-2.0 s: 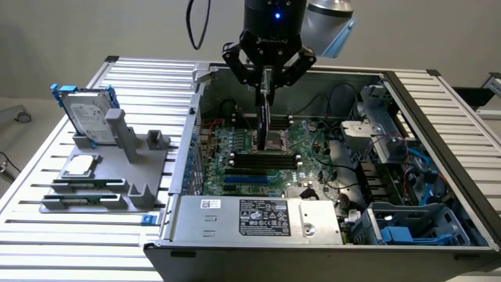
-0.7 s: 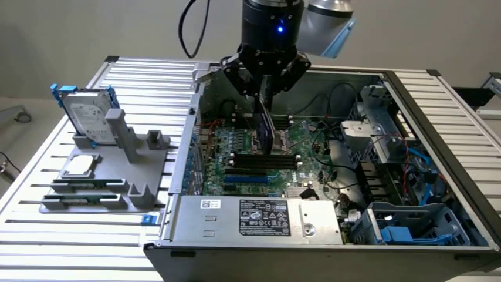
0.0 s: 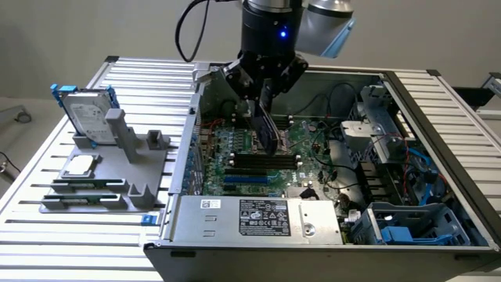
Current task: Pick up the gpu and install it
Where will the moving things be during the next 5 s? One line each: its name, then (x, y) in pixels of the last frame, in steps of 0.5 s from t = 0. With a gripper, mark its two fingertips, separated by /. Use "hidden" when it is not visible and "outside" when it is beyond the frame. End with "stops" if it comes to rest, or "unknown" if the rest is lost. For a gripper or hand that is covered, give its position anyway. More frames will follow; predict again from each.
gripper: (263, 110)/(255, 112) (263, 112)/(255, 115) (262, 114)/(254, 117) (261, 116)/(254, 119) (261, 116)/(254, 120) (260, 117)/(254, 121) (260, 118)/(254, 122) (259, 118)/(254, 123) (258, 118)/(254, 123) (258, 116)/(254, 122) (258, 114)/(255, 119)

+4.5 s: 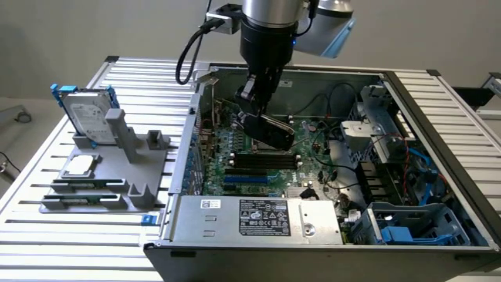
graphics card with black cooler: (256, 124) (258, 123) (261, 122) (263, 121) (265, 120) (265, 121) (265, 121) (265, 122) (265, 126) (265, 132) (265, 139)
gripper: (258, 116)/(254, 122) (258, 114)/(255, 119) (262, 112)/(259, 117) (267, 112)/(264, 117) (269, 112)/(266, 118) (268, 113)/(266, 118) (268, 113)/(267, 119) (267, 114)/(267, 120) (267, 117)/(267, 123) (267, 123)/(267, 130) (267, 130)/(267, 136)

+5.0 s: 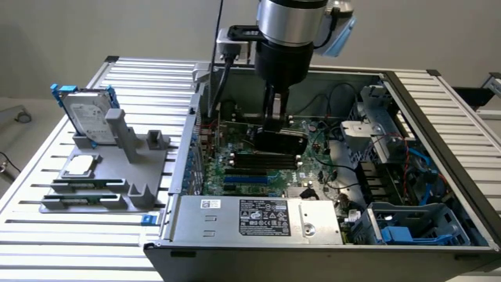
graphics card with black cooler: (265, 139) (262, 143) (259, 146) (256, 150) (255, 153) (254, 154) (253, 155) (252, 156) (251, 157) stops
gripper: (267, 130)/(267, 136) (267, 133)/(267, 139) (266, 134)/(267, 141) (258, 138)/(258, 145) (257, 141)/(258, 148) (256, 143)/(256, 150) (254, 145)/(255, 152) (254, 146)/(254, 153) (254, 147)/(254, 154) stops

